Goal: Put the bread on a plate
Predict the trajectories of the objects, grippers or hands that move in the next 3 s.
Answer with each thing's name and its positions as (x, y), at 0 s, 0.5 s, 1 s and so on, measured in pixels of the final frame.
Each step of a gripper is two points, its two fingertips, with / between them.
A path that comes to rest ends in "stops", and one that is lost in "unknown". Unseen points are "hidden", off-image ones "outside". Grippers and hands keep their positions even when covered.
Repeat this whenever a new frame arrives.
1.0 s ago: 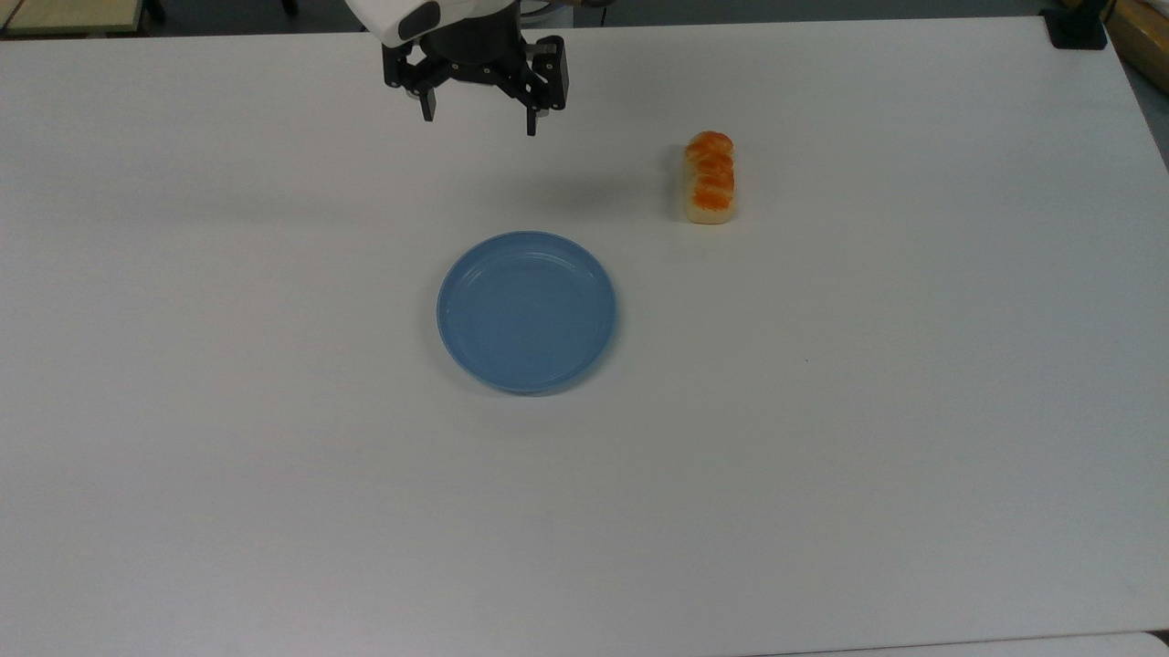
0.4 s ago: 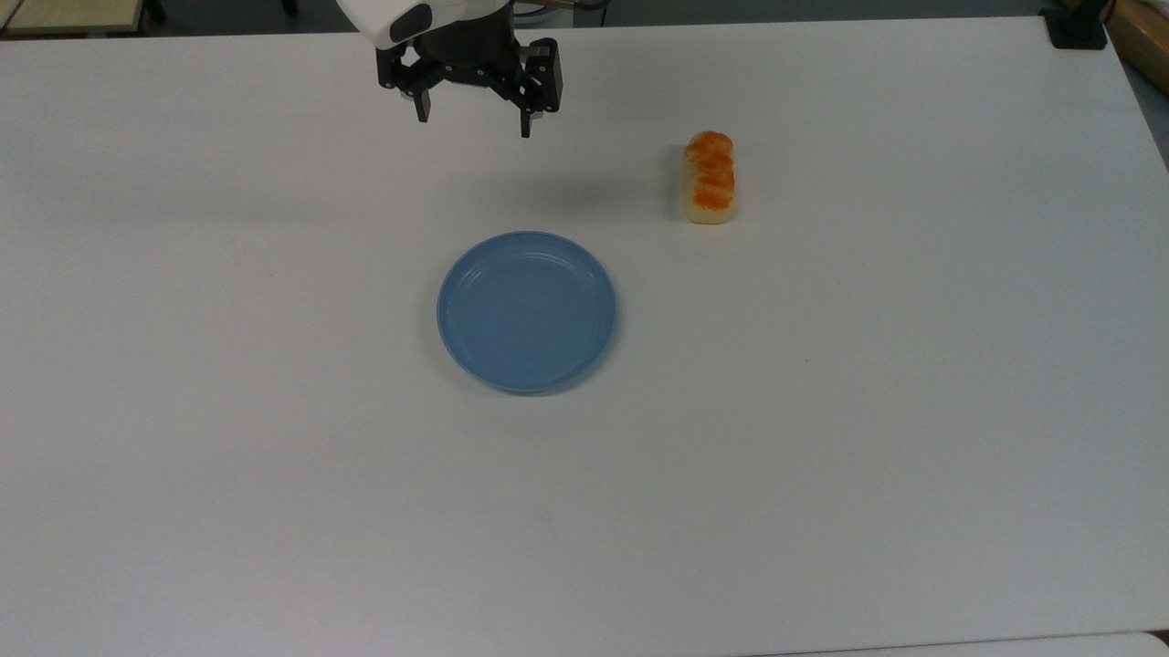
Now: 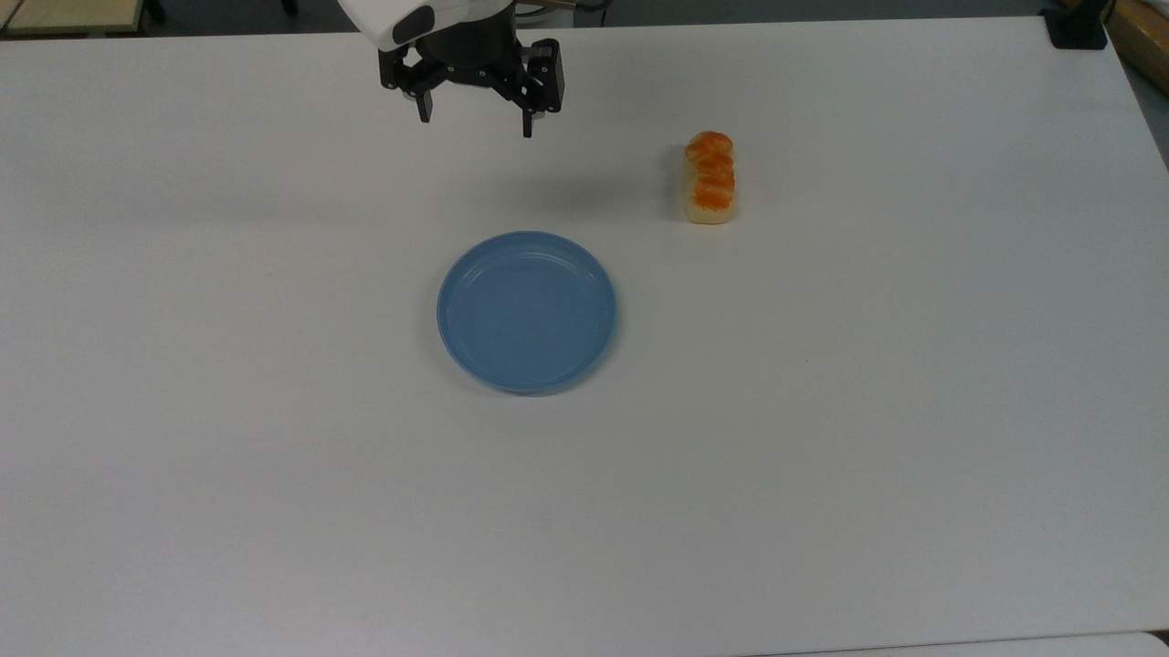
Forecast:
toasted bread roll: (709, 177) (709, 177) (709, 177) (708, 178) (706, 182) (642, 211) (548, 265)
gripper: (426, 114)/(524, 132) (545, 96)/(638, 108) (650, 150)/(730, 161) (674, 174)/(745, 183) (679, 183)/(715, 188) (658, 214)/(674, 216) (511, 273)/(535, 279)

